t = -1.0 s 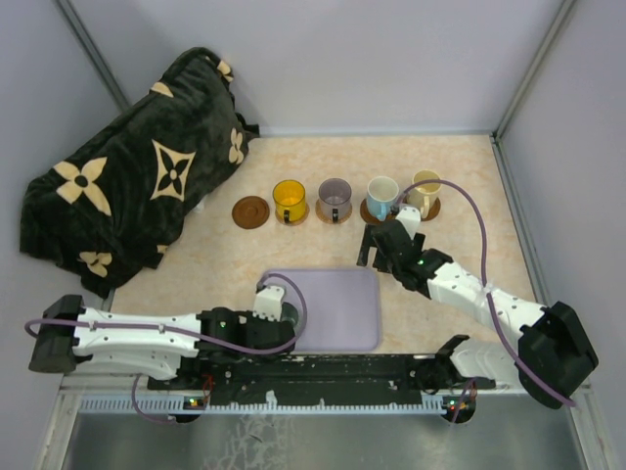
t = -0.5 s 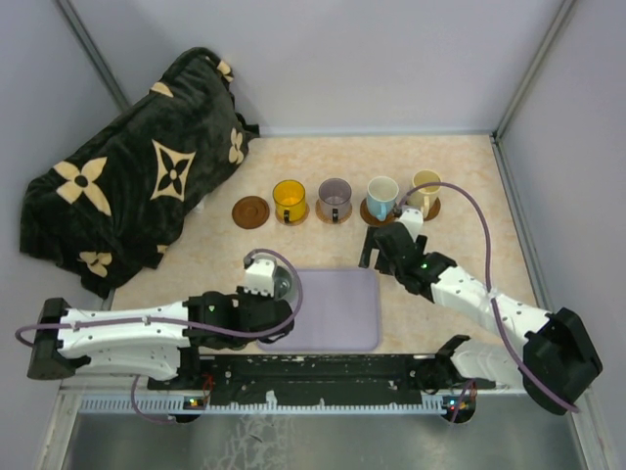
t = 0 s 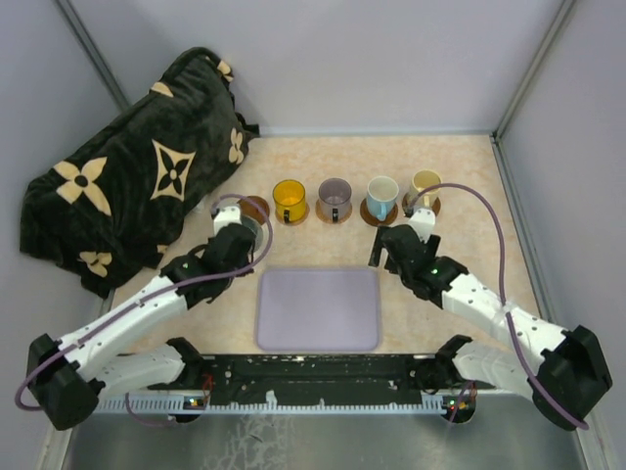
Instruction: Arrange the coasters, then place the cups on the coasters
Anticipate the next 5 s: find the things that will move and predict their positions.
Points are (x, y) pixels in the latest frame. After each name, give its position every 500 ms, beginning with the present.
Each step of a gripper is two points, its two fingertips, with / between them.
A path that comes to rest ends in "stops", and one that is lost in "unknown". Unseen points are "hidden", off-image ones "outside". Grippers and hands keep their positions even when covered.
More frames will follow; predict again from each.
gray-green mug: (247, 233) (248, 205) (250, 193) (249, 198) stops
robot's left gripper: (239, 257)/(245, 257) (241, 227)/(245, 226) (244, 210)/(249, 209) (243, 211)/(248, 211) (242, 218)/(246, 217) (243, 218)/(247, 218) (244, 218)/(249, 218) (239, 217)/(253, 215) (235, 221)/(250, 218) (232, 226)/(248, 223) (213, 207)/(241, 201)
robot's right gripper: (378, 251)/(412, 258) (407, 233)/(443, 243) (419, 226)/(456, 238) (415, 228)/(452, 240) (412, 229)/(448, 241) (409, 230)/(445, 242) (407, 231)/(443, 243) (403, 231)/(439, 242) (403, 232)/(439, 243) (403, 233)/(438, 244) (413, 225)/(450, 237)

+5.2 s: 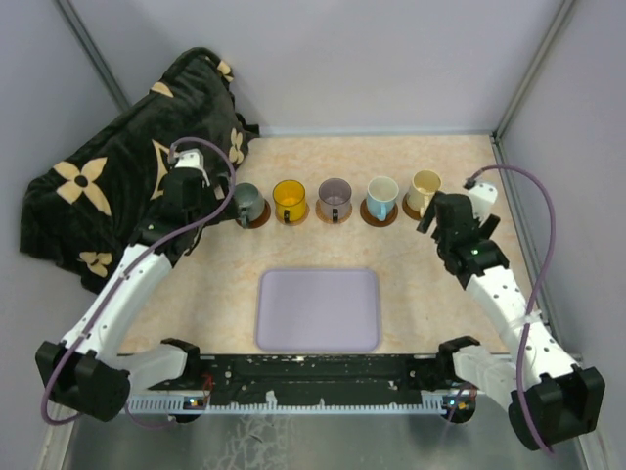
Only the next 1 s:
robot's left gripper: (201, 209)/(235, 202) (174, 227)/(211, 217) (145, 242)/(183, 227)
robot's right gripper: (433, 219)/(469, 235) (467, 220)/(502, 243) (477, 226)/(511, 251)

